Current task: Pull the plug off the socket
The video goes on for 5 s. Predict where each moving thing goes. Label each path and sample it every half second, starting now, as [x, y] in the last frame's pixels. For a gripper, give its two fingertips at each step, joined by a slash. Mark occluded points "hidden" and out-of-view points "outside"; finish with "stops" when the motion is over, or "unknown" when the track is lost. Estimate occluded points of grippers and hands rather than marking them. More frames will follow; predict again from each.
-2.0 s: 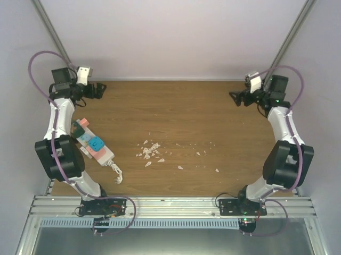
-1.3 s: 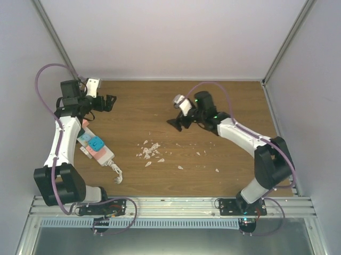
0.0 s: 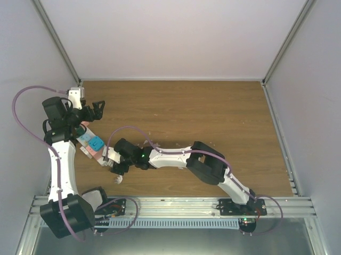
white power strip: [92, 142] [91, 141] [94, 142] [124, 137] [151, 136] [175, 137] [181, 138] [182, 138] [182, 139] [183, 142] [183, 142]
black power adapter with cable: hidden hidden hidden [95, 138] [123, 135] [148, 134] [153, 132] [154, 131] [155, 135] [157, 145] [157, 145]
small pink plug: [84, 123] [84, 123] [80, 127] [106, 125] [134, 123] [159, 122] [166, 121] [167, 121] [166, 124] [164, 131] [164, 131]
dark green cube adapter: [76, 130] [76, 130] [78, 135] [105, 135] [133, 133] [158, 133] [165, 132] [165, 132] [166, 134] [167, 141] [167, 141]
robot's left gripper: [85, 101]/[103, 102] [86, 102]/[104, 102] [88, 103]/[105, 103] [92, 103]/[108, 104] [111, 106]/[125, 113] [128, 120]/[137, 131] [141, 127]/[144, 142] [147, 128]/[148, 139] [154, 133]/[154, 139] [156, 143]/[155, 152] [153, 144]/[153, 155]
robot's right gripper: [110, 170]/[113, 154] [113, 167]/[115, 158] [127, 150]/[128, 147] [160, 140]/[161, 137] [190, 143]/[190, 140] [212, 144]/[212, 141] [224, 151]/[225, 135] [225, 147]/[229, 129] [208, 134]/[211, 114] [179, 146]/[177, 128] [170, 147]/[166, 131]

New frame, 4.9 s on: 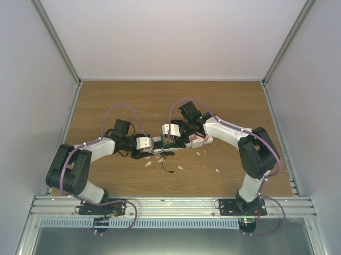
white power strip: [183, 142] [183, 142] [183, 143] [186, 143] [186, 144] [186, 144] [192, 143] [196, 142] [202, 140] stops
black power adapter with cable: [157, 145] [157, 145] [157, 145] [161, 145] [160, 146] [161, 146] [167, 144] [171, 143] [157, 145] [147, 138] [127, 122]
small pink plug: [164, 131] [164, 131] [164, 131] [167, 132] [166, 133] [167, 133] [174, 131] [178, 131] [184, 129] stops
dark green cube adapter: [167, 141] [167, 141] [168, 141] [171, 142] [171, 143] [172, 143] [178, 141] [181, 141] [187, 139] stops
robot's left gripper: [153, 143]/[153, 155] [153, 143]/[153, 153] [155, 144]/[156, 153] [159, 146]/[159, 151] [157, 146]/[157, 151] [156, 146]/[156, 151] [165, 143]/[165, 149] [167, 143]/[167, 148] [154, 143]/[155, 148] [145, 138]/[146, 142] [123, 113]/[125, 117]
robot's right gripper: [170, 147]/[167, 131] [169, 146]/[166, 135] [170, 146]/[168, 135] [174, 147]/[172, 136] [174, 148]/[172, 137] [173, 148]/[171, 137] [182, 146]/[181, 135] [185, 146]/[183, 135] [189, 144]/[188, 133] stops

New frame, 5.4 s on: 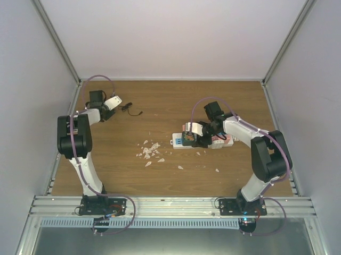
white power strip: [203, 140] [203, 140] [203, 140] [198, 141] [187, 146] [187, 147] [187, 148] [187, 148] [185, 148] [182, 147] [182, 147]
black power adapter with cable: [109, 108] [104, 104] stops
small pink plug: [185, 128] [185, 128] [185, 128] [179, 131] [168, 139] [167, 140] [167, 140] [167, 140] [166, 145] [166, 151] [166, 151]
dark green cube adapter: [188, 139] [188, 139] [188, 139] [183, 141] [174, 149] [173, 150] [173, 150] [173, 150] [174, 152] [177, 155] [177, 155]
robot's left gripper: [108, 105]/[111, 109] [99, 102]/[101, 106] [97, 102]/[106, 115] [109, 104]/[118, 119] [133, 120]/[134, 136] [149, 144]/[147, 156] [152, 147]/[150, 158] [153, 154]/[151, 162] [153, 157]/[151, 165] [149, 150]/[148, 159] [152, 146]/[150, 159]
robot's right gripper: [193, 146]/[193, 133] [193, 145]/[193, 132] [193, 145]/[192, 134] [188, 146]/[187, 136] [180, 154]/[177, 143] [183, 149]/[181, 133] [220, 149]/[223, 142] [218, 146]/[220, 141] [213, 138]/[215, 133] [201, 129]/[202, 124] [207, 125]/[212, 112]

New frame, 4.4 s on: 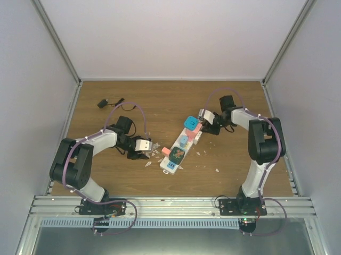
small pink plug: [166, 151] [166, 151] [166, 152] [170, 155] [173, 157] [173, 158] [172, 157] [169, 155] [155, 145] [131, 130] [108, 118]
dark green cube adapter: [177, 155] [177, 155] [177, 155] [180, 157] [183, 158] [183, 158] [182, 157] [180, 156] [183, 157] stops
robot's left gripper: [149, 150]/[148, 159] [151, 146]/[149, 159] [161, 147]/[158, 159] [166, 152]/[164, 159] [168, 155]/[166, 164] [170, 153]/[169, 161] [168, 153]/[167, 158] [165, 151]/[164, 156] [151, 142]/[151, 147] [127, 125]/[128, 130] [104, 116]/[107, 119]
robot's right gripper: [202, 131]/[203, 126] [206, 126]/[210, 114] [189, 149]/[193, 130] [184, 161]/[186, 143] [182, 165]/[184, 148] [182, 164]/[183, 152] stops

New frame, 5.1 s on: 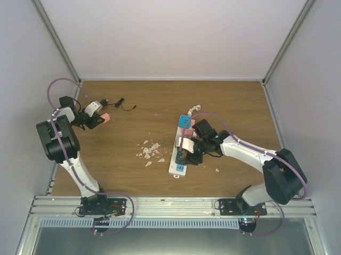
small pink plug: [105, 118] [101, 117] [99, 117] [97, 117] hidden [97, 117] stops
dark green cube adapter: [183, 157] [183, 157] [183, 157] [183, 157] [183, 157] [183, 157] [183, 157] [183, 157] [182, 157] [178, 157] [175, 156]
robot's left gripper: [101, 117]/[104, 120] [96, 118]/[99, 119] [94, 118]/[99, 119] [91, 117]/[99, 119] [124, 115]/[130, 128] [166, 134]/[163, 151] [181, 146]/[176, 163] [184, 148]/[180, 162] [183, 150]/[180, 161] [178, 149]/[175, 160] [174, 148]/[172, 160]
robot's right gripper: [183, 163]/[183, 151] [183, 163]/[183, 151] [183, 163]/[183, 151] [183, 163]/[183, 151] [184, 165]/[184, 148] [195, 156]/[197, 143] [196, 151]/[197, 147] [191, 149]/[191, 147] [184, 151]/[184, 151] [179, 152]/[179, 152] [177, 151]/[177, 151]

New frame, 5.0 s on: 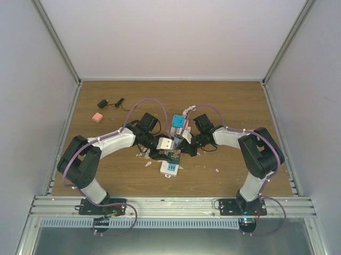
dark green cube adapter: [174, 156] [174, 155] [149, 138] [119, 130] [98, 128] [96, 129] [95, 129] [95, 129] hidden [95, 129] [95, 129]
robot's left gripper: [174, 149]/[171, 160] [176, 146]/[172, 157] [149, 131]/[148, 143] [114, 120]/[114, 131] [99, 121]/[97, 132] [96, 124]/[94, 134] [100, 120]/[98, 135] [124, 106]/[126, 121] [158, 119]/[163, 133] [171, 138]/[177, 147] [175, 136]/[181, 145]
robot's right gripper: [177, 151]/[177, 151] [176, 151]/[176, 151] [176, 150]/[176, 148] [175, 143]/[176, 138] [180, 145]/[181, 140] [186, 142]/[188, 133] [191, 141]/[195, 128] [191, 142]/[194, 127] [191, 140]/[196, 125] [194, 135]/[200, 121] [195, 133]/[202, 119]

